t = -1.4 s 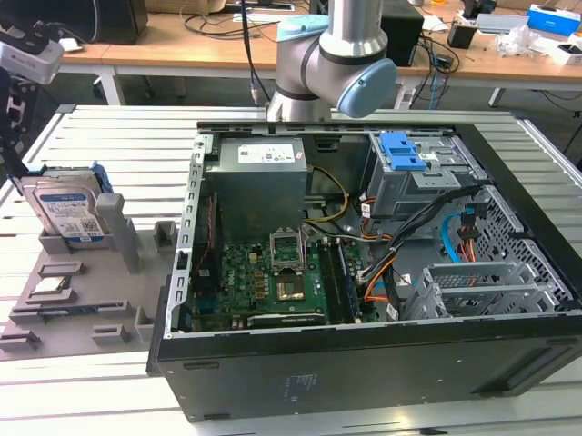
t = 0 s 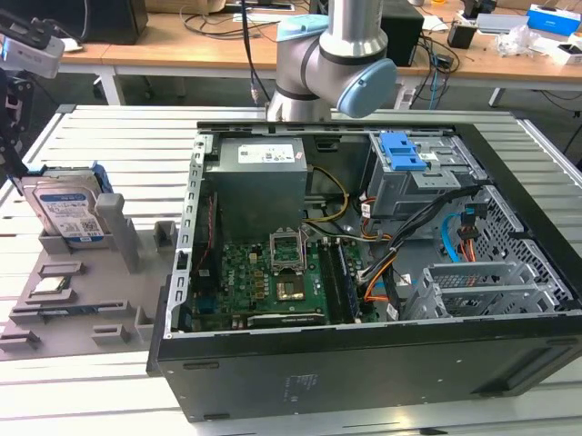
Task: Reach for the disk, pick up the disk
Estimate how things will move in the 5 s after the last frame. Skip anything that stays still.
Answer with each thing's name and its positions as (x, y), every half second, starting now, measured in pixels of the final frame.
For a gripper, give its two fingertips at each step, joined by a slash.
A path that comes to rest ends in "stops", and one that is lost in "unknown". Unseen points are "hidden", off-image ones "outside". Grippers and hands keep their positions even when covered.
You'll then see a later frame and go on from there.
gripper: (7, 177)/(7, 177) (7, 177)/(6, 177) (7, 177)/(6, 178) (6, 177)/(6, 178) (6, 178)/(6, 178) (6, 178)/(6, 178) (6, 178)/(6, 178) (6, 178)/(6, 178) (10, 172)/(1, 184) (15, 163)/outside (18, 159)/outside

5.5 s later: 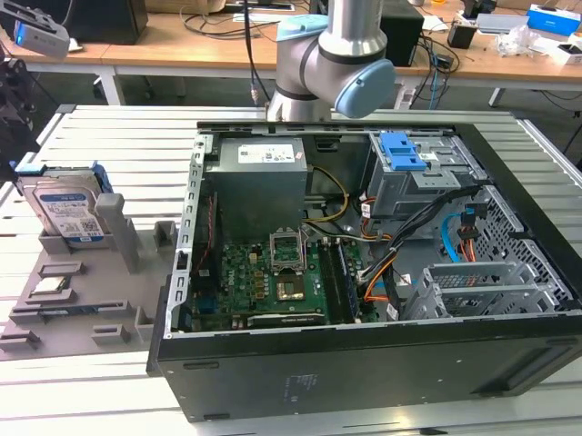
gripper: (21, 154)/outside (23, 151)/(2, 177) (24, 152)/(3, 178) (26, 155)/(5, 181) (27, 157)/(6, 183) (28, 159)/(8, 185) (29, 161)/(9, 187) (31, 162)/(11, 188) (34, 162)/(15, 188) (37, 164)/(19, 190) (39, 167)/(21, 193)

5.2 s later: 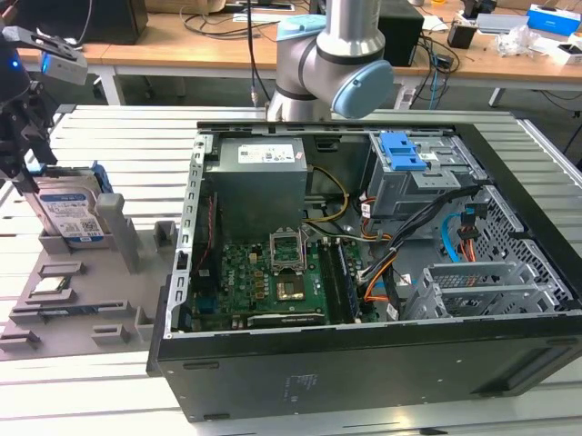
gripper: (39, 168)/(22, 194) (41, 170)/(23, 196) (42, 173)/(25, 198) (44, 176)/(27, 201) (45, 179)/(29, 204) (47, 181)/(30, 207) (51, 184)/(35, 209) (52, 185)/(36, 210) (51, 189)/(39, 207) stops

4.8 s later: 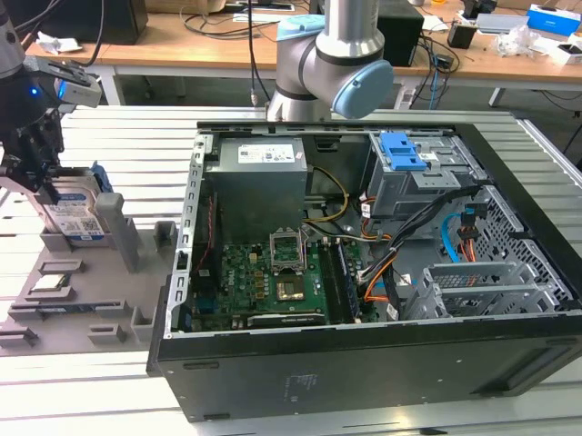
hard disk in blue caddy: (71, 207) (71, 207) (71, 206) (70, 204) (68, 200) (67, 196) (66, 192) (65, 189) (64, 186) (62, 181) (60, 177)
gripper: (50, 192)/(42, 205) (50, 192)/(42, 205) (50, 192)/(42, 205) (49, 189)/(40, 202) (46, 183)/(37, 197) (43, 179)/(35, 192) (41, 174)/(32, 188) (40, 172)/(31, 185) (39, 169)/(29, 182) (36, 164)/(27, 178) (34, 160)/(25, 173)

